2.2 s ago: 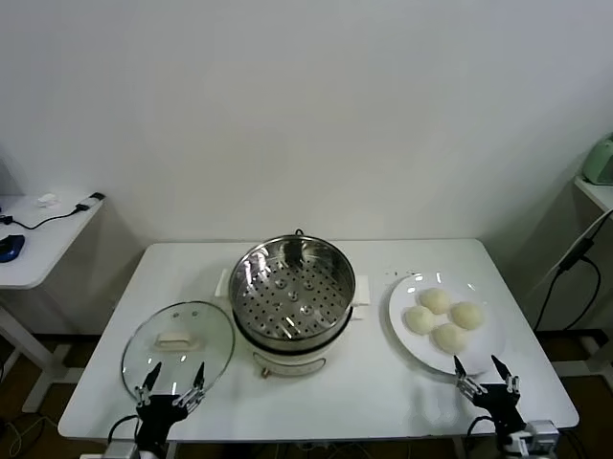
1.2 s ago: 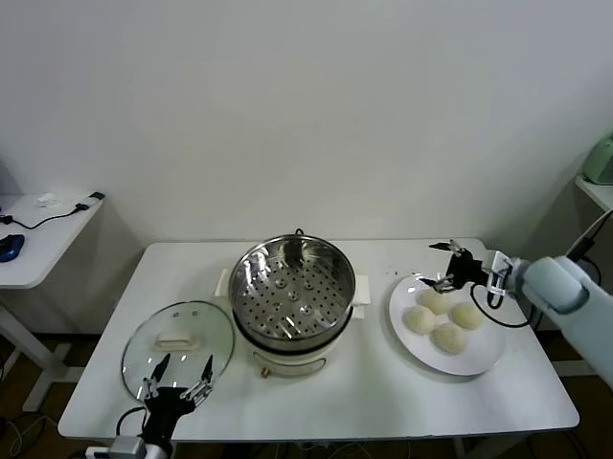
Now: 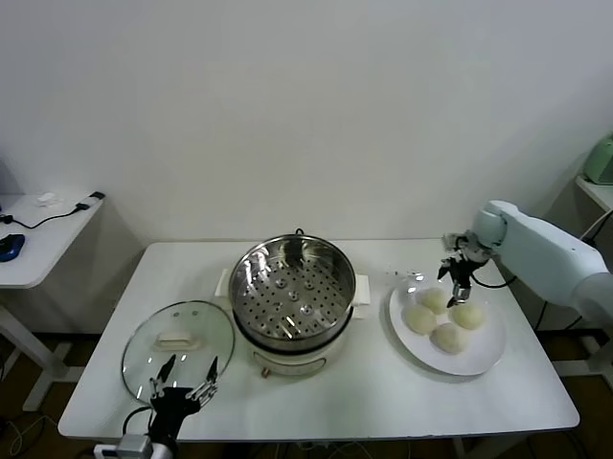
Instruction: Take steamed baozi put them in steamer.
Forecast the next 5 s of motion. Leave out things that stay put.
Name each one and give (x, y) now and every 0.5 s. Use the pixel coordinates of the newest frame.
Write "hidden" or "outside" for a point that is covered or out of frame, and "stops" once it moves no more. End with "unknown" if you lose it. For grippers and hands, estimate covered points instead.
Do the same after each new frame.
white baozi: (435, 300) (434, 293) (434, 286) (357, 260) (304, 253) (296, 266) stops
white baozi: (420, 319) (420, 319) (420, 319) (420, 319) (420, 319) (420, 319) (420, 319) (420, 319) (420, 319) (420, 319) (381, 294)
robot's right gripper: (446, 294) (438, 299) (435, 277) (348, 226) (304, 258) (299, 267) (301, 259) (387, 241) (435, 296) (430, 316) (426, 319)

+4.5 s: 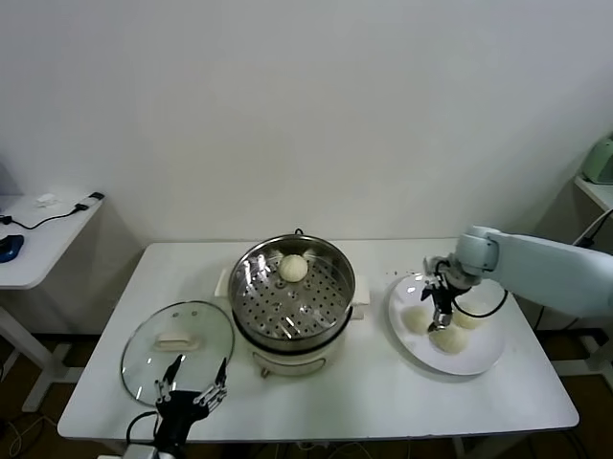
white baozi: (420, 319) (381, 294) (343, 269) (305, 244) (289, 262) (274, 281) (262, 296) stops
white baozi: (450, 338) (450, 338) (450, 338) (450, 338) (450, 338) (450, 338) (450, 338) (450, 338) (450, 338) (450, 331) (435, 307)
robot's right gripper: (430, 316) (426, 319) (405, 257) (305, 249) (273, 288) (267, 291) (330, 252) (448, 292) (464, 330) (458, 339) (450, 301)

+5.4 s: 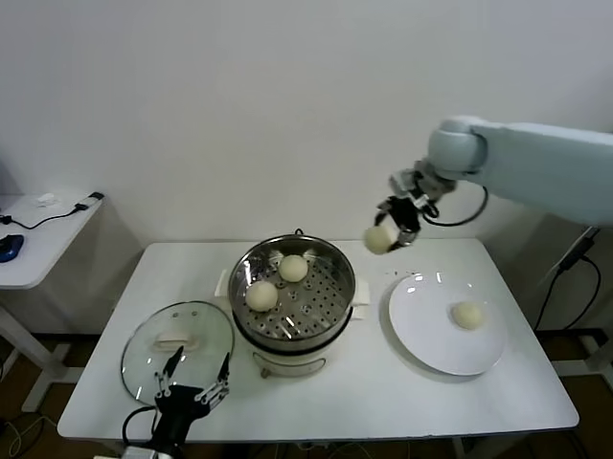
white baozi: (379, 239) (305, 294) (295, 315) (291, 323) stops
white baozi: (467, 315) (467, 315) (467, 315) (467, 315) (467, 315) (467, 315) (467, 315) (459, 302) (437, 269) (415, 236) (379, 256)
robot's right gripper: (378, 238) (310, 292) (296, 320) (303, 300) (421, 242) (476, 282) (476, 303) (474, 311) (470, 304) (419, 231) (335, 243)

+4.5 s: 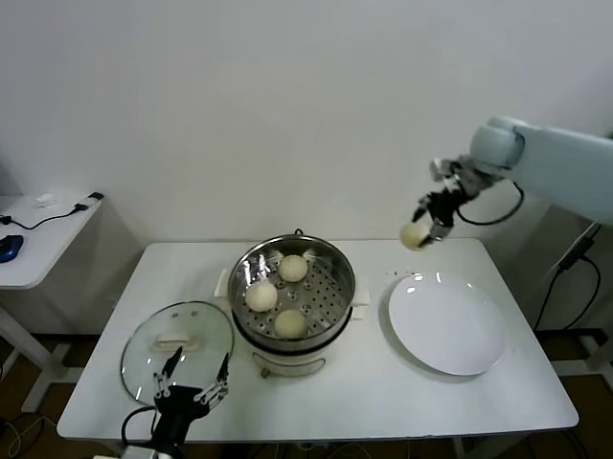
white baozi: (415, 236) (379, 256) (343, 275) (321, 287) stops
robot's left gripper: (199, 360) (196, 358) (196, 359) (196, 359) (194, 358) (185, 337) (183, 329) (156, 330) (148, 346) (159, 350) (162, 338)
robot's right gripper: (419, 231) (335, 243) (327, 277) (328, 283) (319, 237) (360, 168) (420, 203) (450, 301) (452, 343) (455, 350) (453, 351)

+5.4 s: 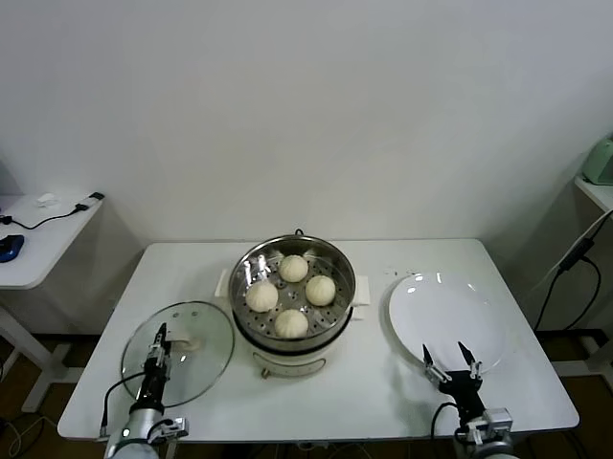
glass lid with white handle: (178, 354) (158, 344) (131, 307) (195, 276) (267, 277) (304, 282) (293, 286) stops
robot's left gripper: (164, 338) (154, 334) (112, 296) (166, 256) (243, 254) (286, 258) (282, 263) (279, 266) (279, 270) (288, 271) (211, 267)
robot's right gripper: (447, 352) (444, 350) (440, 344) (434, 344) (437, 343) (442, 342) (443, 337) (441, 335) (433, 335) (432, 339) (440, 339)

